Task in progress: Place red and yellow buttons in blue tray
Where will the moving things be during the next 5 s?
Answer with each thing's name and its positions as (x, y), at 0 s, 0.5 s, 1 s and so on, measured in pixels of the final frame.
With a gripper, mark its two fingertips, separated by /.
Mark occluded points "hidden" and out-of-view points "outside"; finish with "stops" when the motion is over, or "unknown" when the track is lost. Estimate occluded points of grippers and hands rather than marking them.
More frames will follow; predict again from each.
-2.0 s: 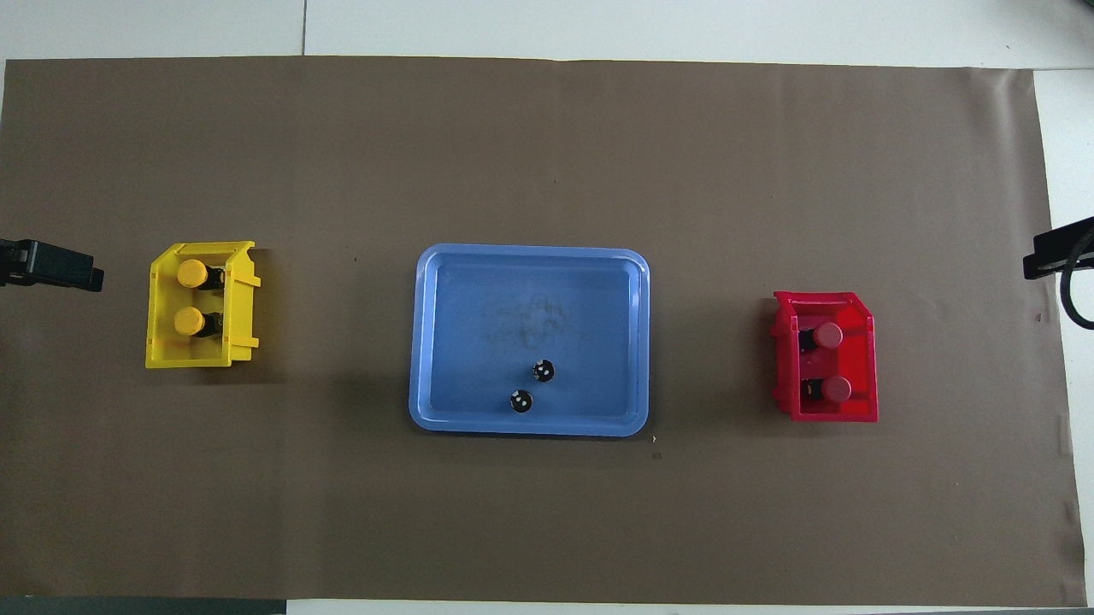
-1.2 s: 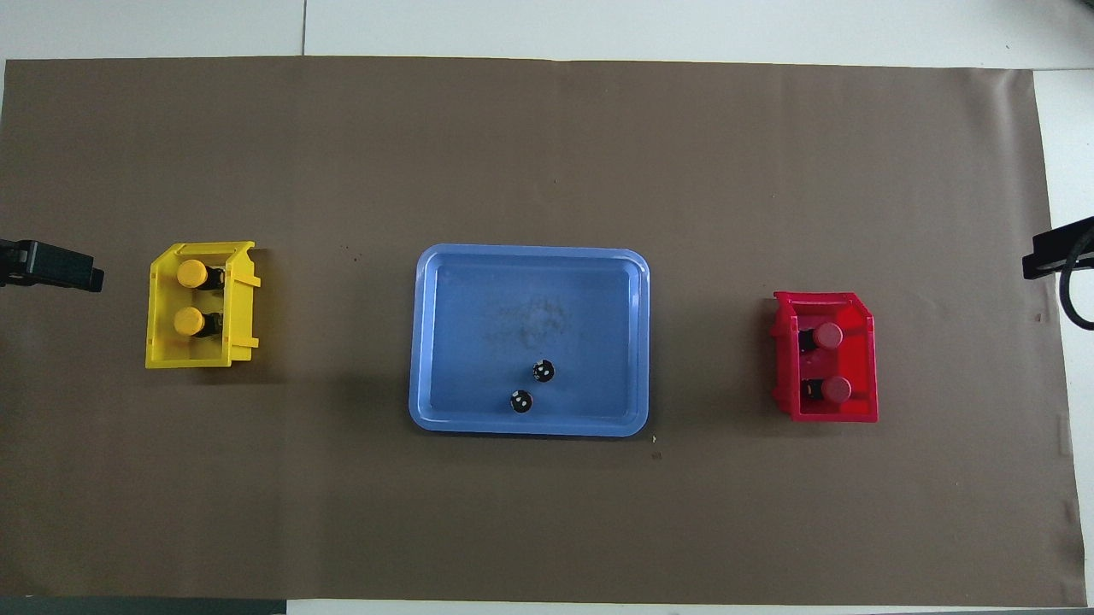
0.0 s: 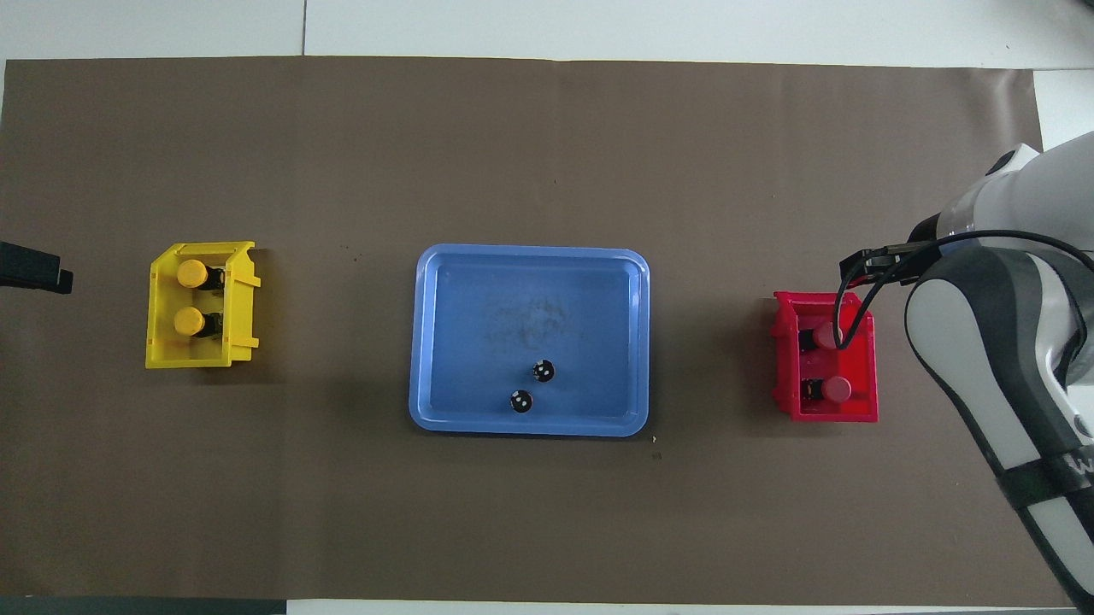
red push button: (824, 337) (824, 337) (824, 337) (824, 337) (824, 337) (830, 324) (845, 294) (783, 266) hidden hidden hidden
robot's left gripper: (65, 281)/outside (51, 283)/outside (67, 280)/outside (86, 283)/outside (92, 291)/(3, 290) (93, 290)/(4, 290) (110, 266)/(28, 268) (175, 263)/(121, 270) (203, 263)/(152, 272) (209, 268)/(159, 276) (205, 272)/(178, 277)
robot's right gripper: (905, 271)/(851, 275) (866, 313)/(816, 318) (855, 328)/(809, 333) (854, 328)/(810, 332) (850, 329)/(809, 332) (839, 329)/(811, 332) (864, 307)/(834, 311) (719, 267)/(686, 268) (590, 291)/(562, 291) (567, 297)/(539, 298) (572, 297)/(534, 297)

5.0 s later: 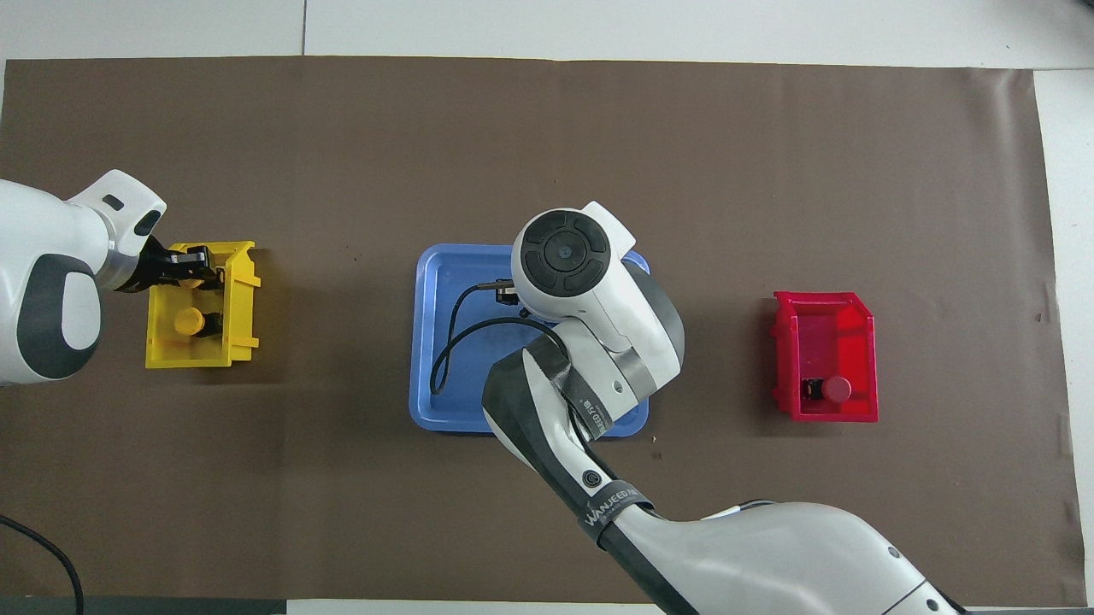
red push button: (829, 389) (829, 389) (829, 389) (829, 389) (829, 389) (829, 389) (829, 389) (831, 388) (832, 369) (766, 295) (655, 281)
yellow push button: (200, 275) (181, 262) (367, 248) hidden hidden (501, 309) stops
robot's left gripper: (205, 272)/(178, 277) (171, 250)/(138, 254) (393, 242)/(363, 251) (497, 301)/(470, 309) (507, 304)/(482, 311) (513, 300)/(469, 312) (360, 271)/(289, 285) (192, 271)/(118, 278) (190, 283)/(119, 285) (190, 296)/(124, 298) (206, 307)/(146, 309)
robot's right gripper: (572, 297)/(534, 297) (737, 232)/(664, 230) (896, 338)/(832, 339) (870, 363)/(818, 364) (859, 370)/(811, 372) (853, 378)/(808, 380) (854, 381)/(810, 384) (849, 384)/(813, 388) (854, 372)/(827, 375) (767, 287)/(735, 285) (662, 270)/(633, 267)

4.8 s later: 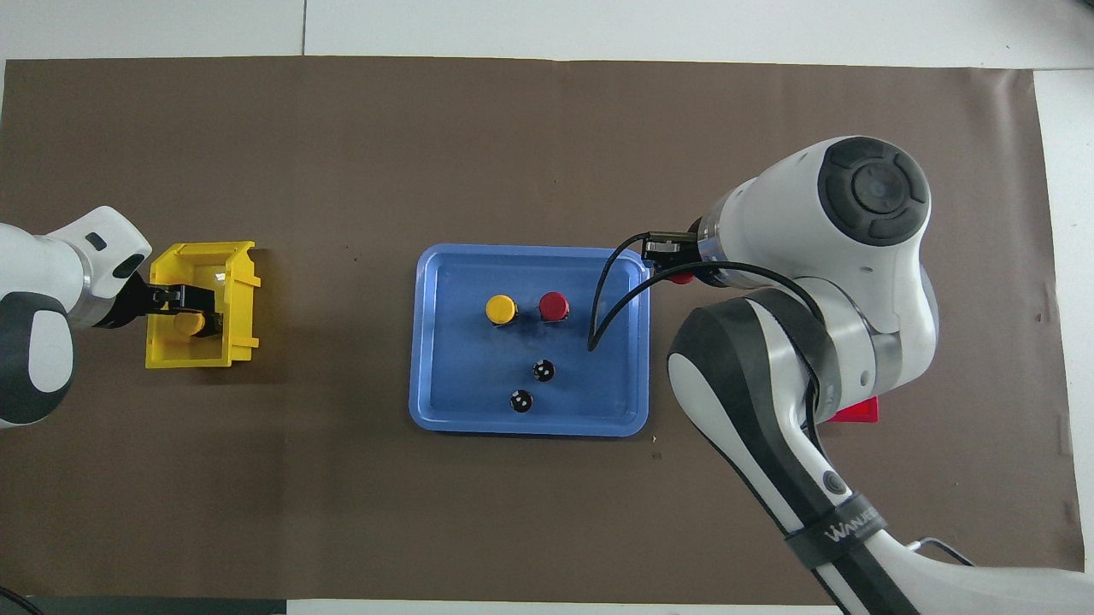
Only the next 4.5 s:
red push button: (677, 272) (624, 294) (614, 300) stops
yellow push button: (197, 321) (197, 321) (197, 321) (197, 321) (166, 294) (301, 297) (442, 308) stops
robot's left gripper: (204, 304)/(139, 306) (204, 307)/(151, 309) (210, 318)/(158, 319) (206, 322)/(179, 325) (171, 292)/(140, 296) (316, 281)/(285, 286) (446, 305)/(418, 310) (458, 310)/(432, 316) (452, 296)/(388, 312) (240, 257)/(155, 276)
robot's right gripper: (692, 268)/(662, 264) (628, 289)/(601, 286) (635, 302)/(602, 299) (719, 259)/(652, 249) (959, 226)/(871, 209) outside/(1086, 253) outside/(1087, 266) outside/(1068, 272) outside/(1053, 284) outside/(1043, 284)

